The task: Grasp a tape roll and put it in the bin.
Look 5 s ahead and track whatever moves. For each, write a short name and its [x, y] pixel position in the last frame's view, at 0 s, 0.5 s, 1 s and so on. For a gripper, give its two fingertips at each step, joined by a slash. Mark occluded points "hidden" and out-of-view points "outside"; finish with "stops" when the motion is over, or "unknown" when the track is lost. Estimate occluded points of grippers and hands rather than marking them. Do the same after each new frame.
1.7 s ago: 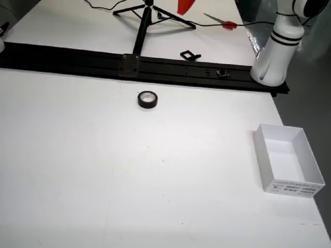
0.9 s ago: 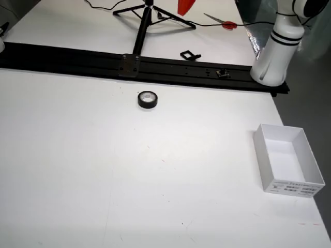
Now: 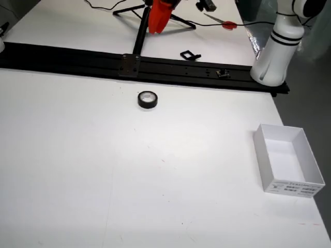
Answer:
gripper: [150, 30]/[161, 29] [148, 52]/[160, 48] [151, 64]/[162, 58] [151, 74]/[162, 66] [149, 79]/[159, 71] [139, 82]/[151, 74] [138, 90]/[149, 80] [147, 96]/[156, 84] [154, 93]/[162, 81] [152, 94]/[160, 83] [145, 97]/[153, 86]

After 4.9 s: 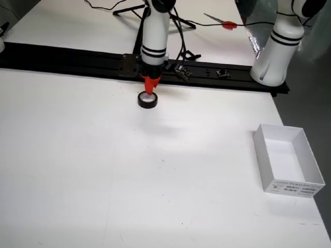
black tape roll: [147, 100] [147, 101] [147, 101] [146, 103] [149, 100] [152, 96] [174, 99] [208, 113] [267, 121] [316, 126] [316, 126]
gripper: [145, 96]/[154, 85] [144, 98]/[152, 89] [146, 98]/[151, 92] [149, 96]/[150, 96] [153, 96]/[153, 96] [156, 89]/[156, 89] [177, 91]/[177, 91] [212, 104]/[212, 104] [270, 115]/[270, 115] [316, 115]/[316, 114] [326, 115]/[317, 107]

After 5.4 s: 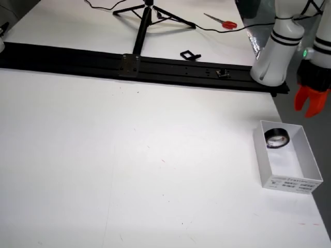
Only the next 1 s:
gripper: [318, 116]/[307, 106] [267, 106]/[267, 106] [216, 86]/[216, 86]

